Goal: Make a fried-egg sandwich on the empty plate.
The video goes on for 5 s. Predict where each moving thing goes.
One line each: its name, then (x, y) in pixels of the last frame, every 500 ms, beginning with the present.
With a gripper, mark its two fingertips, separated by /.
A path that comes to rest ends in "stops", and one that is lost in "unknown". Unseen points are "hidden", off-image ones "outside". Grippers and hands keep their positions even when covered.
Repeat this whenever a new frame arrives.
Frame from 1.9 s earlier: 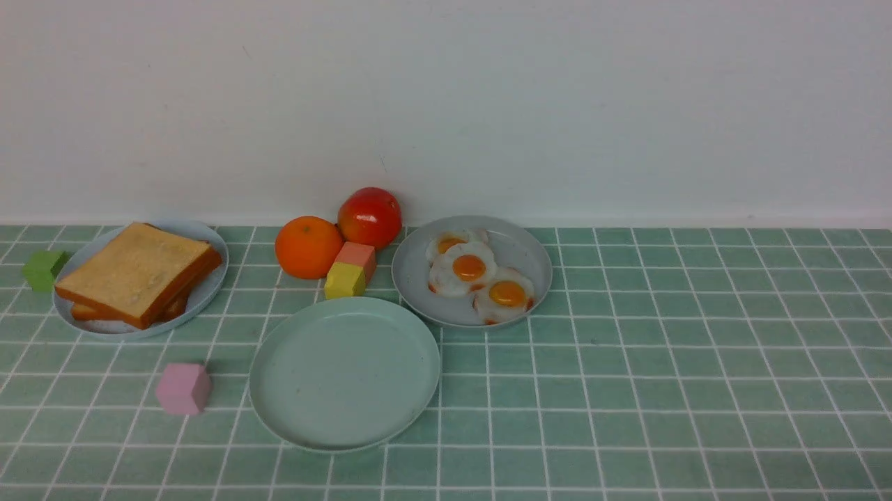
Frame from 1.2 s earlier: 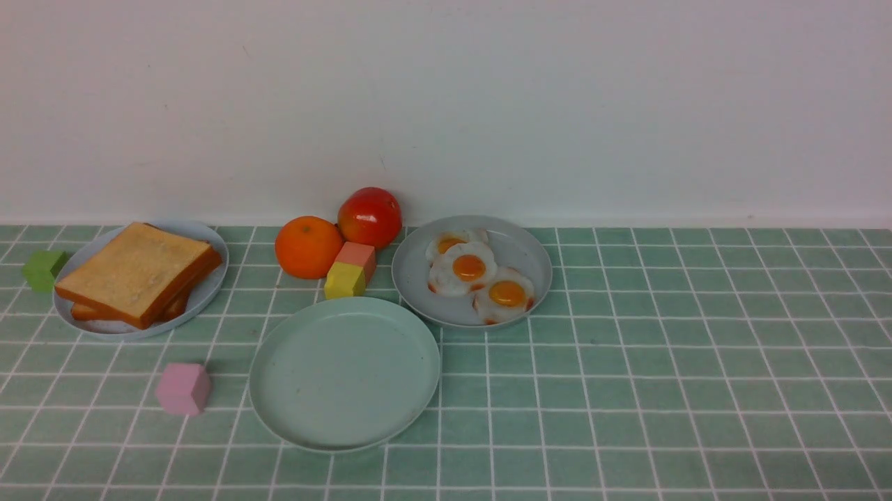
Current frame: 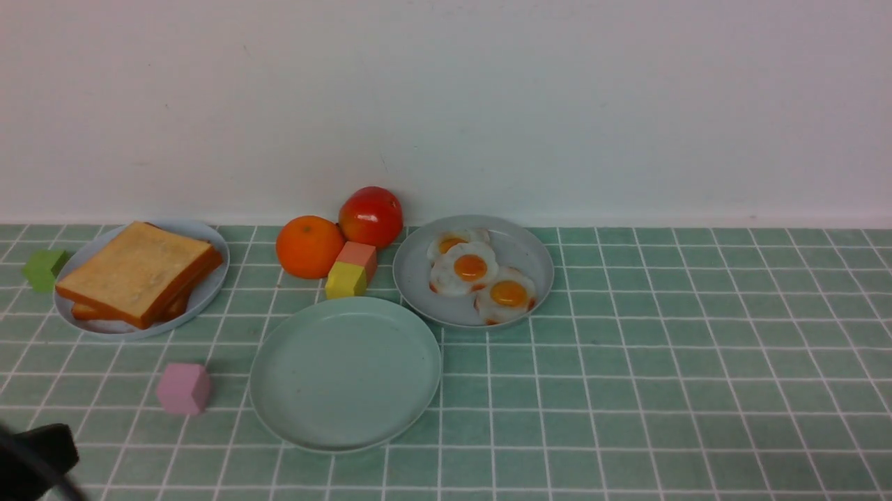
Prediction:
toast slice: (138, 273) (138, 273) (138, 273) (138, 273) (138, 273) (186, 295) (306, 352) (347, 370) (352, 382) stops
robot's left gripper: (50, 443)/(50, 443) (135, 339)/(135, 339) (124, 281)/(145, 282) (138, 291)/(178, 307) (151, 296)/(169, 305) (147, 279)/(150, 280) (288, 366)/(291, 368) (360, 404)/(362, 407) (339, 341)/(377, 369) (140, 350)/(140, 350) (96, 401)/(96, 401)
robot's right gripper: outside outside (889, 404)/(890, 402) (876, 409)/(878, 406) (871, 411)/(874, 407) (871, 412)/(875, 407) (870, 416)/(874, 410) (873, 446)/(878, 438) (790, 406)/(824, 383) (562, 258)/(582, 260) (471, 241)/(499, 251)

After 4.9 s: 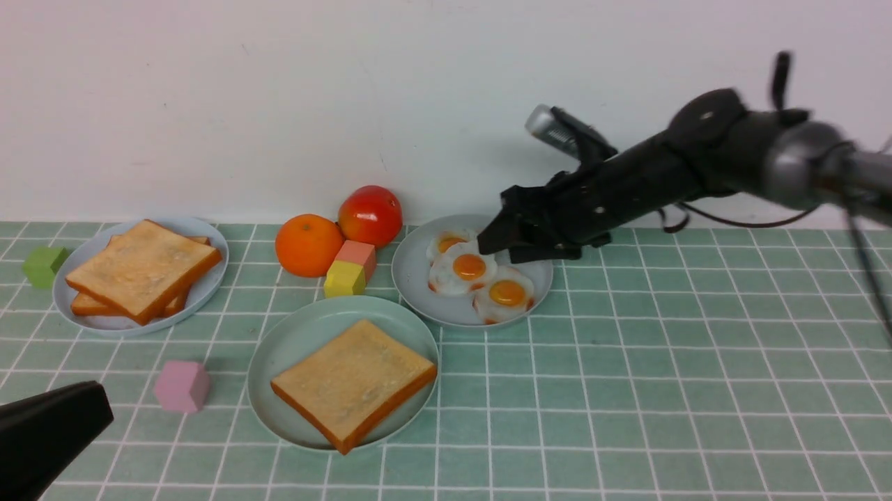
fried egg: (463, 269) (463, 269) (463, 269) (462, 268) (467, 246) (369, 342) (346, 362) (355, 371) (361, 376) stops
robot's left gripper: (96, 402)/(96, 402) (95, 400)/(95, 400) (95, 400)/(95, 400) (95, 400)/(95, 400) (94, 405)/(94, 405) (80, 422)/(81, 422) (79, 422)/(81, 422) (76, 428)/(80, 429) (204, 444)/(204, 444) (168, 257)/(168, 257) (135, 289)/(160, 301)
robot's right gripper: (481, 243)/(509, 252) (476, 235)/(504, 241) (466, 257)/(494, 262) (471, 256)/(487, 260) (486, 222)/(491, 224) (388, 302)/(394, 302) (359, 317)/(370, 322) (388, 340)/(421, 345) (564, 339)/(566, 338) (708, 402)/(710, 400) (737, 416)/(739, 413)

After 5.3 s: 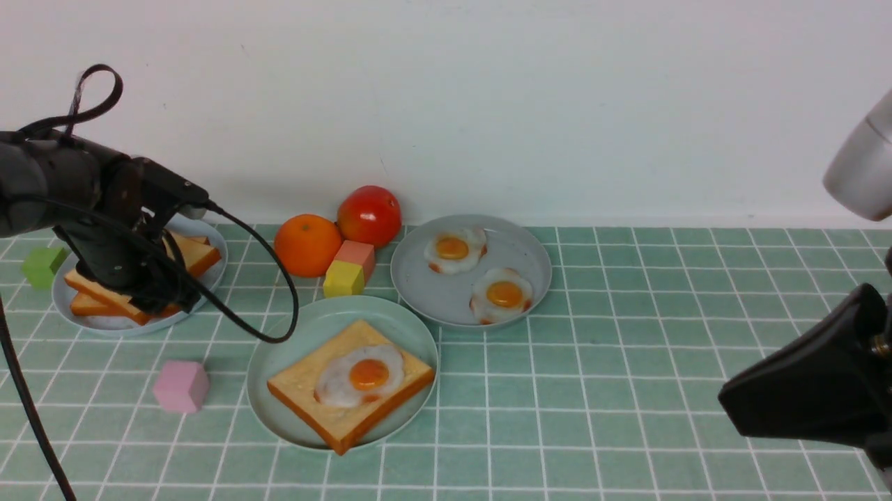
toast slice: (144, 271) (145, 260) (197, 247) (338, 355) (348, 364) stops
robot's left gripper: (131, 286)/(162, 305) (152, 299)/(156, 301) (209, 260)/(211, 261) (340, 385)/(342, 387) (352, 403)/(355, 405) (349, 389)/(377, 411) (213, 279)/(213, 279) (111, 496)/(111, 496) outside stops
robot's right gripper: (734, 409)/(736, 406) (726, 429)/(728, 425) (797, 433)/(799, 427) outside outside outside outside outside outside outside outside

